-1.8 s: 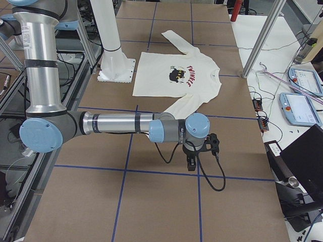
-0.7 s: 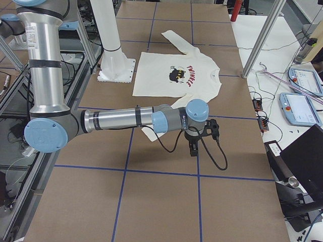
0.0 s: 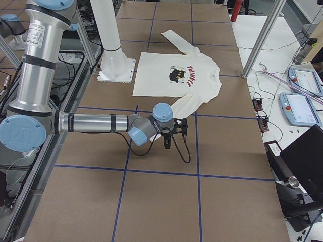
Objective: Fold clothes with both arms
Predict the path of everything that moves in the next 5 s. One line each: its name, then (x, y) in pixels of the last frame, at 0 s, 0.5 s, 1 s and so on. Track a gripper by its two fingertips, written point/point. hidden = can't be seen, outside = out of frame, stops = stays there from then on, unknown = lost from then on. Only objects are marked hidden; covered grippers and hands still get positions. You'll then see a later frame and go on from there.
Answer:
robot's right gripper: (169, 131)/(168, 145) (157, 123)/(154, 136) (153, 121)/(151, 133) (152, 126)/(149, 138) (151, 128)/(148, 140) (151, 129)/(147, 141) (150, 131)/(148, 140) (149, 132)/(148, 134) (150, 128)/(150, 129) (158, 119)/(158, 119) (179, 100)/(179, 100)

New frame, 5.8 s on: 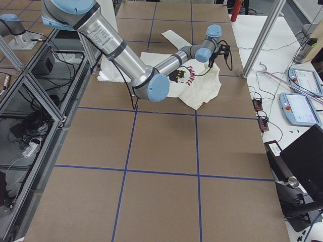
robot's left gripper: outside outside outside outside outside outside/(185, 3) (182, 13)/(183, 17) (171, 27)/(174, 31) (166, 30)/(169, 34) stops
robot's right gripper: (210, 68)/(210, 69) (211, 53)/(211, 53) (208, 47)/(208, 47) (205, 45)/(205, 45) (202, 42)/(202, 48) (201, 41)/(200, 51) (201, 54)/(200, 63) (198, 83)/(200, 93) (196, 103)/(199, 115) (195, 107)/(198, 119) (196, 107)/(199, 119)

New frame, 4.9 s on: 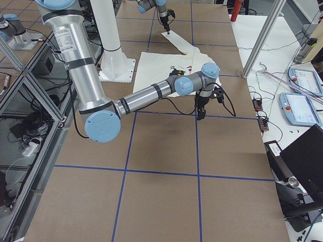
robot's left gripper: (165, 29)/(168, 34) (166, 30)/(168, 34) (166, 31)/(168, 34) (167, 33)/(167, 33) (168, 32)/(168, 32) (176, 33)/(176, 33) (188, 36)/(188, 36) (200, 46)/(200, 46) (207, 60)/(207, 60) (207, 69)/(207, 69) (206, 73)/(206, 73)
robot's right gripper: (196, 108)/(198, 120) (196, 107)/(199, 119) (197, 106)/(199, 119) (197, 106)/(199, 118) (196, 108)/(198, 120) (192, 116)/(194, 129) (188, 125)/(189, 139) (186, 130)/(186, 143) stops

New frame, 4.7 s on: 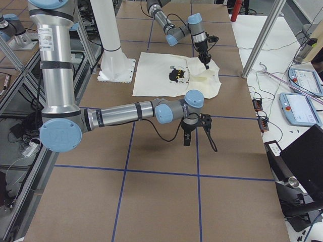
robot's left gripper: (208, 71)/(208, 71) (205, 75)/(205, 75) (202, 78)/(203, 78) (197, 82)/(202, 83) (197, 78)/(202, 80) (193, 67)/(196, 70) (184, 49)/(184, 54) (177, 36)/(176, 41) (175, 32)/(173, 37) stops
robot's right gripper: (185, 131)/(185, 145) (186, 132)/(186, 146) (186, 132)/(186, 146) (187, 131)/(187, 145) (189, 126)/(189, 140) (190, 116)/(189, 129) (182, 101)/(180, 113) (168, 87)/(165, 98) (151, 84)/(147, 93) (140, 86)/(137, 96) (139, 89)/(135, 98)

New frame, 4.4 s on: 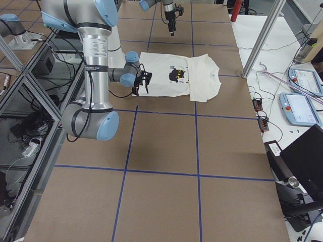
robot's left gripper: (175, 31)/(173, 36) (174, 31)/(172, 36) (174, 31)/(172, 36) (175, 31)/(173, 36) (173, 33)/(172, 38) (156, 43)/(157, 48) (145, 48)/(146, 54) (142, 50)/(144, 56) (143, 51)/(144, 56) (143, 53)/(143, 55) (143, 54)/(143, 54)
robot's right gripper: (141, 86)/(137, 95) (139, 88)/(135, 97) (138, 91)/(135, 98) (137, 94)/(136, 96) (137, 93)/(137, 93) (137, 87)/(137, 88) (138, 85)/(138, 85) stops

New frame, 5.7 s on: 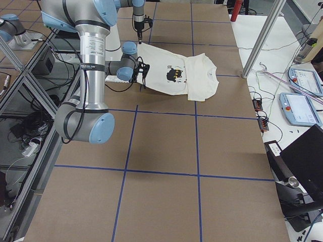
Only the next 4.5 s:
cream long-sleeve shirt with cat print: (177, 73) (170, 72) (170, 71) (174, 72) (178, 72) (182, 73) (185, 74) stops
robot's left gripper: (141, 44)/(141, 44) (132, 41)/(132, 41) (137, 39)/(137, 39) (153, 36)/(153, 36) (172, 38)/(172, 38) (188, 40)/(188, 40) (194, 46)/(195, 46) (197, 47)/(197, 47) stops
robot's right gripper: (136, 82)/(136, 82) (126, 77)/(126, 77) (134, 75)/(134, 75) (157, 75)/(157, 75) (181, 75)/(181, 76) (195, 77)/(195, 78) (202, 82)/(202, 82) (202, 86)/(202, 87) stops

